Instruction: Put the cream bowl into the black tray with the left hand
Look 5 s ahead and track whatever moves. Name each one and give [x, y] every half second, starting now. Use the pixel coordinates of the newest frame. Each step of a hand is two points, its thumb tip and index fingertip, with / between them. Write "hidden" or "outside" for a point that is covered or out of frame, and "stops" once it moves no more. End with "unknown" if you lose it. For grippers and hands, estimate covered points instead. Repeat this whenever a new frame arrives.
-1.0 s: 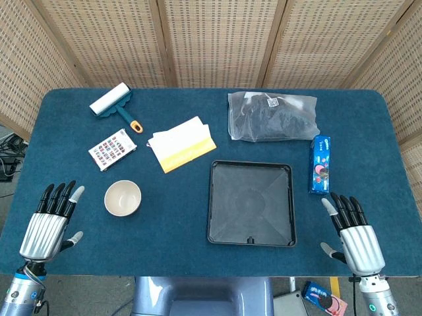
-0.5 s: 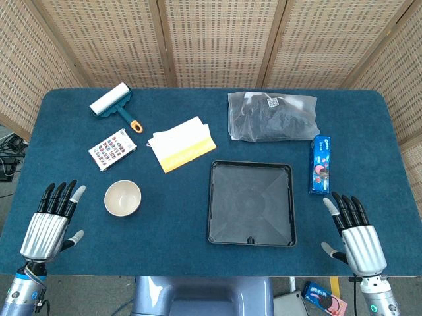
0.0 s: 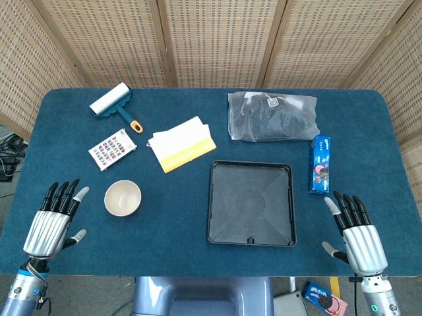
cream bowl: [123, 198] [123, 198] [123, 198] [123, 198] [122, 196] [122, 190] [125, 186] [169, 170] [228, 178] [245, 192] [247, 199]
left robot hand: [84, 231]/[88, 188] [91, 224]/[94, 200] [99, 219]/[104, 202] [105, 217]/[109, 200] [109, 213]/[113, 198] [112, 208]/[117, 195] [115, 204]/[119, 191] [156, 187]/[163, 175] [218, 192]/[224, 180] [237, 202]/[244, 192] [243, 207]/[251, 196]
right robot hand: [323, 243]/[326, 198] [323, 244]/[325, 199] [323, 243]/[326, 199] [324, 243]/[327, 198] [325, 243]/[329, 197] [326, 242]/[330, 197] [326, 242]/[330, 197] [334, 238]/[341, 192] [343, 232]/[354, 186] stops

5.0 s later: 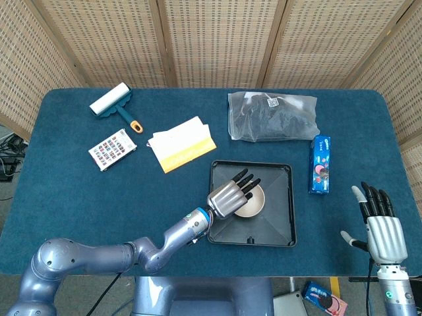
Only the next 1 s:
left robot hand: [243, 207]/[251, 196] [235, 190]/[247, 174] [160, 184]/[176, 145]
right robot hand: [342, 232]/[353, 187] [338, 234]/[347, 189] [332, 236]/[340, 191]

